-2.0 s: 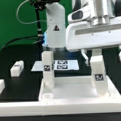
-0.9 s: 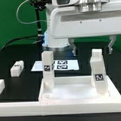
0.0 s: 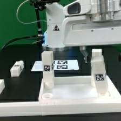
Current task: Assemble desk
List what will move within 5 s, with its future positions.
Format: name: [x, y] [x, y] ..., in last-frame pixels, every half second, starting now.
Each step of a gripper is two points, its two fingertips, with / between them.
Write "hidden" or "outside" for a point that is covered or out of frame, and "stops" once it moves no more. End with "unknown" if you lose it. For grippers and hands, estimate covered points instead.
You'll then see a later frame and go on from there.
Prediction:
white desk leg: [99, 75] [99, 75] [101, 76] [101, 76] [103, 75] [106, 75] [107, 74] [107, 74] [107, 74] stops
gripper: [91, 62]/[118, 61] [91, 63]/[118, 63] [98, 64]/[110, 65] [98, 63]/[108, 65] [104, 61]/[108, 64] [113, 62]/[114, 65] [108, 58]/[117, 64] [102, 60]/outside [95, 65]/[120, 66] [101, 65]/[112, 66] [98, 65]/[105, 68]

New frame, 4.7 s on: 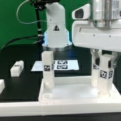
gripper: [101, 65]/[110, 67] [98, 65]/[102, 68] [103, 65]/[104, 68] [102, 63]/outside [96, 65]/[120, 66] [102, 66]/[113, 67] [103, 65]/[110, 68] [104, 65]/[107, 69] [96, 65]/[113, 69] [95, 66]/[120, 67] [99, 68]/[114, 68]

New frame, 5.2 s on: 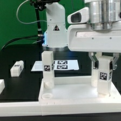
gripper: [100, 68]/[110, 69] [99, 68]/[103, 70] [98, 66]/[102, 72] [96, 66]/[114, 70] [92, 67]/[117, 66] [95, 68]/[111, 67] [99, 67]/[108, 68] [104, 66]/[106, 69] [101, 65]/[115, 70] [96, 66]/[117, 68] [99, 68]/outside

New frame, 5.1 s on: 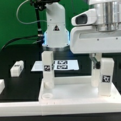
gripper: [100, 68]/[120, 68] [101, 68]/[112, 69] [106, 68]/[109, 71] [102, 68]/[112, 73] [91, 70]/[113, 71] [95, 71]/[119, 70] [99, 71]/[110, 71] [101, 69]/[106, 72] [103, 69]/[106, 72] [97, 69]/[116, 72] [92, 70]/[117, 70]

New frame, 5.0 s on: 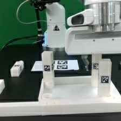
white desk leg: [105, 78] [104, 78] [103, 78] [103, 78] [98, 78] [96, 78] stops
white desk top: [76, 90] [76, 90] [75, 89] [74, 89] [71, 87] [70, 88] stops
white desk leg: [48, 68] [48, 68] [48, 68] [48, 66] [49, 62] [48, 64] stops
gripper: [92, 70]/[117, 70] [99, 70]/[110, 70] [98, 68]/[105, 71] [102, 68]/[103, 72] [98, 68]/[96, 72] [99, 58]/[96, 64] [98, 50]/[95, 56] [89, 46]/[89, 51] [55, 37]/[64, 36] [47, 42]/[62, 40] [15, 48]/[32, 45]

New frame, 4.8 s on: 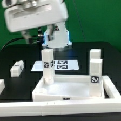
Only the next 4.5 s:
white desk leg: [17, 69] [17, 69] [17, 69] [17, 69] [17, 69] [17, 69] [17, 69] [16, 69] [16, 69] [15, 57]
gripper: [30, 44]/[47, 41] [12, 51]/[30, 47] [8, 57]/[26, 55] [4, 62]/[21, 59] [2, 64]/[18, 62] [2, 67]/[18, 65] [7, 70]/[22, 69] [10, 70]/[18, 69] [11, 70]/[17, 69] [10, 58]/[17, 58]

